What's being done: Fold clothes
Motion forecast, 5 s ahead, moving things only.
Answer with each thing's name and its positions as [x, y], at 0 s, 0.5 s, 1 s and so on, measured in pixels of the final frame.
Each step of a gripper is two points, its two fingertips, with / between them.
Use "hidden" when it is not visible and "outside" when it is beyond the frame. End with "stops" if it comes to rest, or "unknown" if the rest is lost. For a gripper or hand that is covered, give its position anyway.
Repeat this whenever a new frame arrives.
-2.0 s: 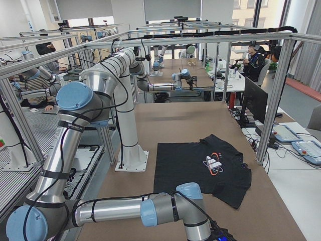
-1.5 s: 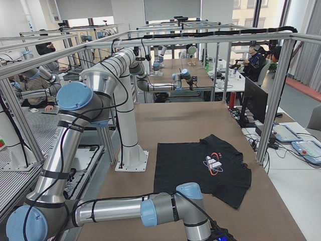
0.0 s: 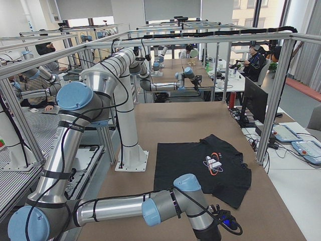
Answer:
left gripper: [197, 91]/[199, 90] [203, 101]/[205, 101] [209, 111]/[211, 111] [214, 120]/[216, 121] [213, 127]/[214, 128] [211, 135]/[213, 136] [213, 134]/[214, 134] [214, 133]/[216, 133] [215, 140]/[216, 140] [216, 148]/[217, 148] [217, 156]/[218, 156]
right gripper: outside outside outside [242, 219]/[245, 215] [240, 216]/[243, 213] [237, 214]/[240, 210] stops

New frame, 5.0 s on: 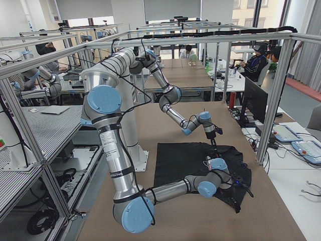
left gripper: [217, 156]/[218, 156] [216, 154]/[217, 154] [216, 152]/[217, 153] [216, 152]/[217, 153] [216, 152]/[217, 153] [216, 152]/[217, 153] [216, 150]/[218, 151] [218, 147]/[219, 148] [218, 145]/[220, 145] [218, 143]/[220, 143] [217, 142]/[219, 143]
right gripper: [237, 213]/[240, 209] [236, 210]/[239, 207] [236, 209]/[239, 206] [237, 212]/[240, 210] [237, 213]/[240, 212] [236, 211]/[239, 210] [236, 200]/[237, 200] [235, 187]/[236, 186] [232, 174]/[234, 173] [227, 167]/[229, 167] [222, 169]/[225, 167]

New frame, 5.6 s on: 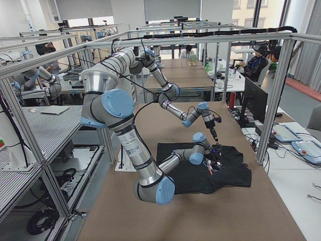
left gripper: [216, 141]/[218, 142] [196, 139]/[198, 139] [175, 137]/[178, 137] [164, 139]/[168, 139] [159, 140]/[162, 141] [157, 142]/[160, 143] stops
right gripper: [217, 171]/[220, 168] [192, 172]/[195, 171] [167, 173]/[171, 174] [155, 182]/[159, 184] [150, 188]/[155, 190] [149, 189]/[155, 191] [149, 189]/[155, 191] [150, 189]/[155, 192] [150, 189]/[155, 192] [150, 189]/[155, 192] [150, 198]/[155, 199]

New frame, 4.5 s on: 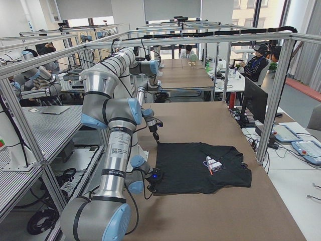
black printed T-shirt: [200, 168] [200, 168] [200, 167] [200, 167] [200, 166] [200, 162] [196, 160] [180, 162] [178, 163] [183, 164] [184, 164]
left gripper: [157, 143]/[159, 143] [157, 142]/[159, 142] [158, 141]/[159, 141] [158, 139]/[160, 139] [159, 136]/[161, 136] [164, 126]/[165, 126] [165, 118]/[166, 118] [158, 117]/[159, 117] [169, 119]/[170, 119] [184, 122]/[186, 122] [194, 127]/[195, 127]
right gripper: [150, 189]/[155, 192] [150, 198]/[155, 199] [150, 194]/[155, 195] [151, 190]/[154, 191] [152, 185]/[154, 185] [157, 171]/[158, 172] [158, 161]/[159, 162] [150, 161]/[152, 162] [158, 168]/[160, 168] [173, 176]/[174, 176] [181, 180]/[183, 180]

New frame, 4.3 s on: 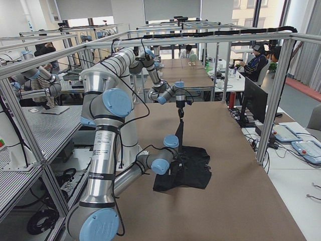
black printed T-shirt: [183, 164] [184, 164] [185, 164] [185, 164] [186, 166] [186, 166] [186, 166] [186, 166] [186, 165] [188, 165] [198, 163]
left gripper: [181, 120]/[182, 120] [190, 125]/[191, 125] [199, 131]/[201, 131] [199, 133]/[201, 133] [194, 133]/[195, 134] [184, 137]/[186, 138] [174, 141]/[176, 142] [174, 140]/[176, 140] [174, 139]/[176, 139] [179, 139]/[180, 139] [202, 140]/[203, 140]
right gripper: [169, 175]/[171, 175] [178, 178]/[179, 178] [186, 182]/[188, 182] [191, 183]/[192, 184] [192, 184]/[194, 185] stops

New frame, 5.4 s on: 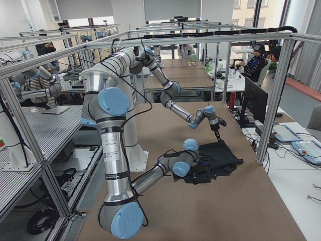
left gripper: [219, 141]/[220, 141] [226, 138]/[227, 138] [231, 134]/[233, 135] [228, 133]/[229, 134] [224, 132]/[225, 132] [222, 132]/[224, 132] [221, 132]/[223, 133] [220, 133]/[222, 133] stops
right gripper: [195, 184]/[196, 184] [196, 183]/[198, 183] [197, 182]/[199, 182] [196, 175]/[198, 175] [195, 168]/[197, 168] [194, 166]/[196, 166] [194, 166]/[196, 167] [193, 168]/[195, 168] [190, 172]/[192, 173] [189, 173]/[191, 173] [187, 167]/[189, 167]

